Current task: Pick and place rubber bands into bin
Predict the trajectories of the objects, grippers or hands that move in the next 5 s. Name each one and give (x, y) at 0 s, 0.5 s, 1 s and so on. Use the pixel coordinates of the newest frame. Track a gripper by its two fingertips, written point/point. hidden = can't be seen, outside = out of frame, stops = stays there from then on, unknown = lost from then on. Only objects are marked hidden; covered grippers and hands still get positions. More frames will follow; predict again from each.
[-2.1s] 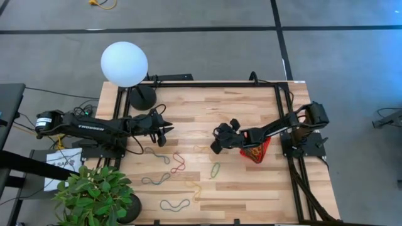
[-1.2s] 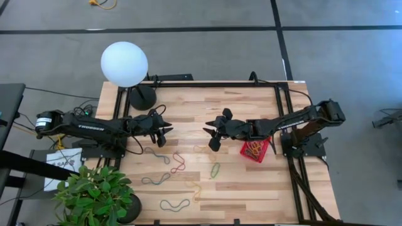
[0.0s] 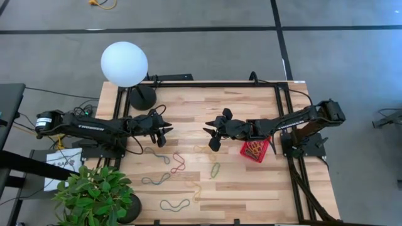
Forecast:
robot's left gripper: (172, 125)/(173, 128) (172, 125)/(173, 128) (172, 125)/(173, 128) (172, 125)/(173, 128) (172, 125)/(173, 128) (173, 125)/(174, 128) (174, 130)/(175, 133) (166, 153)/(166, 156) (162, 154)/(161, 157) (161, 156)/(161, 159) (163, 155)/(163, 155)

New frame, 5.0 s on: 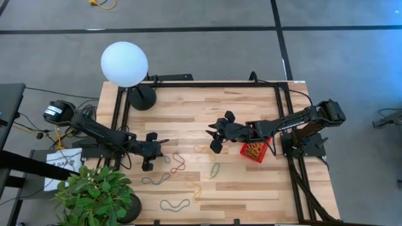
blue rubber band: (159, 155) (188, 139) (212, 144) (236, 149) (248, 152) (246, 151) stops
robot's left gripper: (163, 155)/(163, 155) (186, 137)/(186, 137) (212, 129)/(212, 129) (246, 145)/(246, 145) (251, 153)/(251, 153) (250, 149)/(250, 149) (245, 139)/(244, 144) (236, 148)/(234, 152) (238, 145)/(237, 150) (237, 146)/(237, 150) (240, 146)/(240, 150)
robot's right gripper: (206, 131)/(208, 126) (219, 129)/(221, 125) (243, 126)/(246, 121) (255, 128)/(258, 125) (259, 126)/(263, 122) (258, 125)/(261, 122) stops

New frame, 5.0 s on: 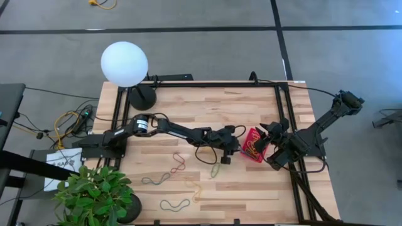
blue rubber band: (245, 151) (239, 146) (248, 156) (251, 151) (252, 151) (252, 151) (252, 151) (252, 151) (252, 151) hidden (252, 151)
robot's left gripper: (240, 146)/(240, 150) (241, 136)/(241, 136) (250, 159)/(250, 159) (248, 146)/(248, 146) (248, 142)/(248, 148) (244, 133)/(244, 137) (247, 132)/(247, 136) (235, 122)/(235, 126) (193, 116)/(194, 120) (168, 125)/(169, 128) (167, 126)/(168, 129)
robot's right gripper: (256, 127)/(259, 124) (256, 127)/(259, 124) (255, 127)/(259, 124) (255, 128)/(259, 125) (255, 128)/(259, 125) (255, 128)/(259, 125) (255, 128)/(258, 125) (256, 136)/(259, 133) (247, 140)/(249, 138) (223, 142)/(224, 139) (206, 148)/(208, 145)

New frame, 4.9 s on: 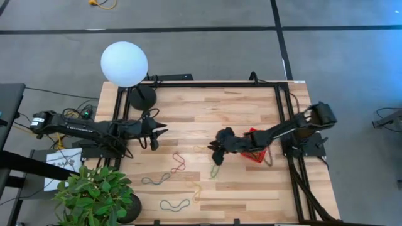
robot's right gripper: (208, 146)/(209, 144) (207, 152)/(208, 149) (207, 148)/(208, 145) (207, 146)/(209, 143) (210, 142)/(211, 139) (208, 142)/(208, 142) (207, 140)/(207, 139) (209, 137)/(212, 132) (209, 140)/(211, 136) (211, 136)/(211, 136) (251, 132)/(251, 132)

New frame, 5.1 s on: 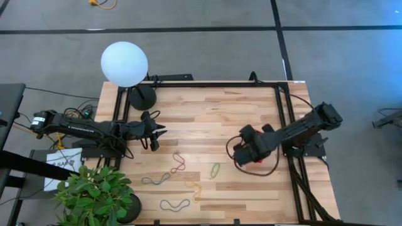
green rubber band: (215, 170) (215, 170) (215, 170) (215, 170) hidden hidden hidden hidden hidden hidden (254, 149)
robot's left gripper: (166, 127)/(167, 131) (166, 127)/(167, 130) (166, 126)/(167, 130) (166, 126)/(167, 130) (166, 126)/(167, 130) (166, 126)/(167, 130) (166, 126)/(167, 130) (166, 126)/(167, 130) (166, 128)/(167, 131) (167, 133)/(168, 137) (173, 152)/(172, 156)
robot's right gripper: (250, 136)/(250, 136) (257, 141)/(258, 141) (243, 140)/(247, 138) (216, 160)/(218, 156) (217, 166)/(218, 162) (220, 159)/(220, 158) (257, 131)/(257, 131) (259, 141)/(259, 141) (251, 137)/(254, 134) (213, 141)/(215, 138) (203, 144)/(204, 140)

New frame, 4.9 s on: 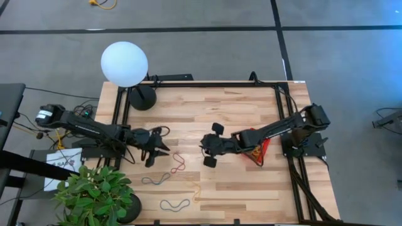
red rubber band: (178, 163) (178, 163) (178, 163) (178, 163) (178, 163) (180, 163) (202, 146) (219, 149) (236, 151) (249, 154) (250, 152)
robot's left gripper: (170, 151)/(169, 154) (180, 157)/(180, 161) (182, 161)/(181, 165) (185, 164)/(184, 167) (183, 161)/(183, 164) (185, 163)/(185, 164) (206, 144)/(206, 144) (232, 145)/(232, 145) (253, 155)/(253, 155) (254, 149)/(254, 151) (251, 138)/(252, 143)
robot's right gripper: (200, 146)/(201, 142) (223, 127)/(224, 123) (224, 140)/(224, 136) (218, 138)/(219, 135) (219, 141)/(219, 138) (219, 141)/(219, 138) (218, 136)/(219, 133) (233, 136)/(233, 133) (248, 121)/(251, 118) (252, 122)/(254, 119) (252, 122)/(254, 119)

